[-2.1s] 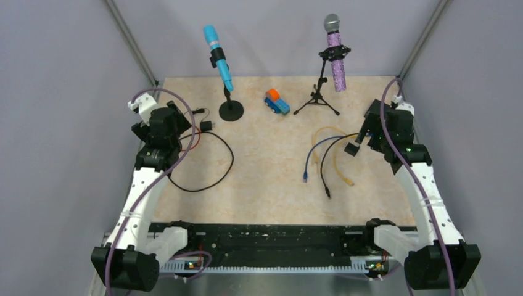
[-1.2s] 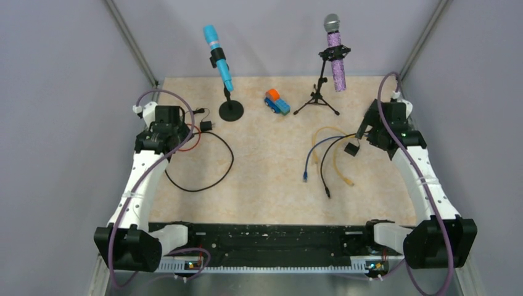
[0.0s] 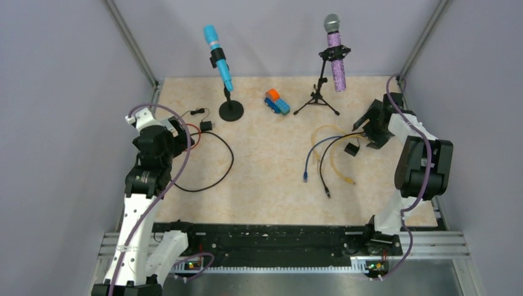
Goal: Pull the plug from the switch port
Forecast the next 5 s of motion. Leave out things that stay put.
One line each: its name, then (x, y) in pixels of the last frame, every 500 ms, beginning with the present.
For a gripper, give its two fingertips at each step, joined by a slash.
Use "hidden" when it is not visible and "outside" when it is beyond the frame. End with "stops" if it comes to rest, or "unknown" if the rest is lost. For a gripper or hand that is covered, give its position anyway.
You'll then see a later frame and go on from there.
black network switch: (382, 118) (383, 118) (374, 126) (372, 128) (372, 128) (370, 128) (361, 133) (346, 146) (337, 150) stops
black power adapter with cord and plug: (353, 147) (352, 150) (350, 163) (351, 166) (352, 164) (352, 164) (348, 170) (341, 184) (336, 186) stops
blue ethernet cable: (322, 148) (320, 149) (318, 169) (319, 173) (320, 172) (321, 172) (314, 180) (297, 196) (287, 201) stops
black ethernet cable: (332, 156) (332, 162) (335, 180) (336, 184) (336, 184) (335, 184) (329, 189) (317, 200) (309, 201) stops
yellow ethernet cable: (328, 137) (326, 140) (325, 153) (324, 157) (324, 157) (324, 157) (318, 162) (302, 173) (291, 178) stops
yellow ethernet cable: (343, 155) (344, 161) (348, 173) (349, 177) (349, 177) (349, 177) (343, 183) (329, 198) (317, 201) stops
robot's left gripper: (164, 145)/(186, 132) (169, 143)/(191, 131) (173, 142)/(195, 130) (177, 139)/(199, 129) (176, 139)/(199, 129) (175, 139)/(198, 130) (176, 139)/(199, 130) (188, 139)/(210, 133) (221, 140)/(241, 143) (266, 150)/(282, 158) (279, 170)/(291, 177)
robot's right gripper: (354, 130)/(366, 144) (344, 137)/(357, 146) (339, 159)/(356, 167) (376, 131)/(395, 147) (383, 112)/(396, 128) (375, 113)/(392, 125) (361, 121)/(380, 128) (344, 134)/(363, 143) (348, 135)/(366, 146) (351, 148)/(368, 163) (342, 150)/(358, 164)

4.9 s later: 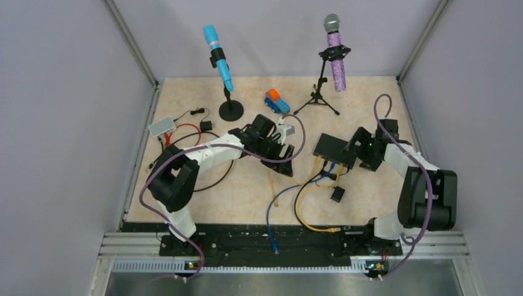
black network switch: (336, 150) (327, 148) (325, 148) (324, 148) (324, 148) (323, 148) (321, 152) (315, 162) (315, 165) stops
black power adapter with cord and plug: (336, 186) (333, 186) (332, 185) (331, 185) (331, 185) (331, 185) (328, 187) (319, 192) (315, 196) stops
blue ethernet cable: (286, 201) (283, 205) (282, 206) (282, 206) (281, 206) (281, 206) (277, 209) (267, 216) (262, 218) stops
black ethernet cable: (309, 201) (306, 202) (305, 202) (305, 202) (305, 202) (304, 202) (302, 205) (298, 211) stops
yellow ethernet cable: (290, 178) (284, 184) (282, 186) (282, 186) (281, 186) (281, 187) (277, 189) (266, 194) (261, 196) stops
yellow ethernet cable: (316, 201) (314, 201) (314, 201) (313, 201) (313, 201) (313, 201) (309, 204) (299, 209) stops
robot's left gripper: (280, 168)/(292, 174) (279, 181)/(287, 186) (275, 176)/(288, 183) (260, 150)/(279, 159) (249, 147)/(270, 155) (244, 146)/(266, 153) (243, 146)/(265, 153) (246, 149)/(267, 156) (270, 147)/(289, 155) (288, 155)/(303, 162) (293, 160)/(305, 165)
robot's right gripper: (343, 151)/(359, 164) (332, 141)/(350, 149) (330, 148)/(349, 156) (343, 141)/(352, 146) (335, 132)/(338, 133) (327, 126)/(330, 127) (317, 133)/(320, 136) (308, 148)/(312, 149) (327, 133)/(341, 139) (333, 161)/(347, 171) (324, 164)/(334, 172)

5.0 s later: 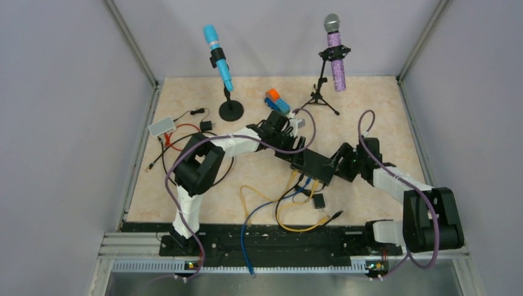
black network switch: (313, 166) (299, 162) (285, 158) (283, 157) (283, 156) (283, 156) (283, 156) (281, 153) stops
black power adapter with cord and plug: (315, 196) (311, 195) (306, 193) (305, 192) (304, 191) (304, 191) (304, 191) (303, 191) (303, 191) (311, 188) (320, 185)
yellow ethernet cable: (297, 210) (296, 209) (296, 208) (296, 207) (296, 207) (296, 207) (296, 207) (291, 201) stops
robot's left gripper: (293, 160)/(305, 165) (282, 168)/(292, 172) (263, 169)/(280, 172) (252, 159)/(271, 162) (272, 157)/(287, 168) (291, 183)/(301, 197) (293, 193)/(296, 197) (287, 186)/(287, 186) (284, 175)/(284, 175) stops
robot's right gripper: (324, 164)/(334, 172) (309, 159)/(321, 164) (287, 148)/(301, 150) (302, 150)/(318, 152) (310, 184)/(324, 185) (318, 184)/(333, 189) (314, 184)/(326, 188) (308, 188)/(321, 191) (306, 192)/(322, 194) (307, 196)/(321, 196) (331, 188)/(339, 190)

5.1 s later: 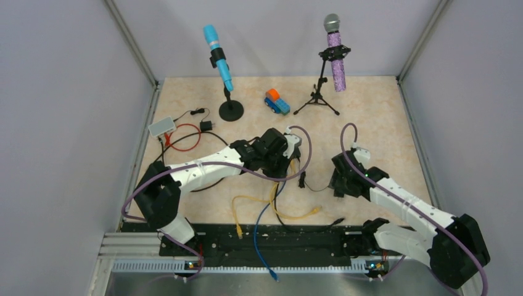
robot's left gripper: (283, 177)/(284, 178) (276, 168)/(294, 180) (258, 140)/(277, 152) (263, 136)/(276, 152) (266, 140)/(274, 158) (268, 144)/(273, 162) (268, 145)/(273, 161) (268, 145)/(273, 163) (268, 142)/(275, 160) (258, 121)/(273, 136) (263, 125)/(276, 138)
robot's right gripper: (334, 184)/(346, 189) (321, 173)/(338, 178) (307, 162)/(323, 165) (299, 163)/(315, 168) (299, 163)/(315, 169) (299, 165)/(313, 171) (297, 156)/(306, 160) (294, 154)/(301, 156) (291, 153)/(301, 157) (296, 155)/(313, 161) (304, 156)/(321, 163)

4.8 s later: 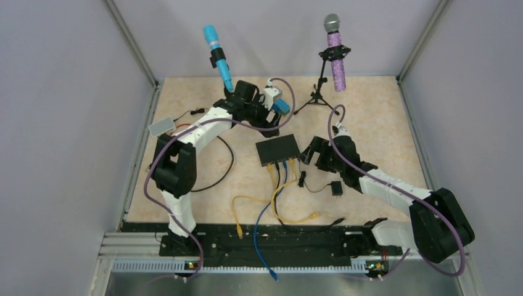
robot's left gripper: (265, 121)/(279, 133) (258, 106)/(275, 119) (265, 131)/(278, 141) (267, 141)/(277, 158) (260, 143)/(268, 161) stops
robot's right gripper: (301, 155)/(318, 161) (305, 156)/(323, 162) (304, 157)/(322, 163) (300, 157)/(316, 163) (295, 155)/(310, 161) (292, 153)/(306, 159) (292, 153)/(301, 158) stops

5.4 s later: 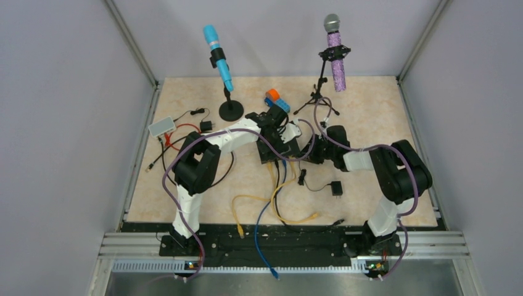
black power adapter with cord and plug: (323, 183) (323, 182) (323, 182) (323, 182) (323, 182) (329, 183) (338, 183) (346, 182) (347, 175) (347, 167) (348, 160)
robot's left gripper: (263, 144)/(271, 159) (264, 144)/(271, 159) (264, 144)/(271, 159) (264, 144)/(271, 159) (264, 144)/(272, 158) (263, 144)/(272, 158) (263, 143)/(273, 156) (259, 131)/(274, 146) (253, 141)/(270, 155) stops
robot's right gripper: (297, 155)/(299, 156) (295, 153)/(300, 155) (299, 152)/(303, 153) (298, 154)/(299, 155) (299, 155)/(299, 155) (301, 161)/(301, 161) (341, 151)/(341, 151) (376, 151)/(376, 151) (367, 125)/(367, 125) (354, 135)/(359, 139) (348, 134)/(358, 140)

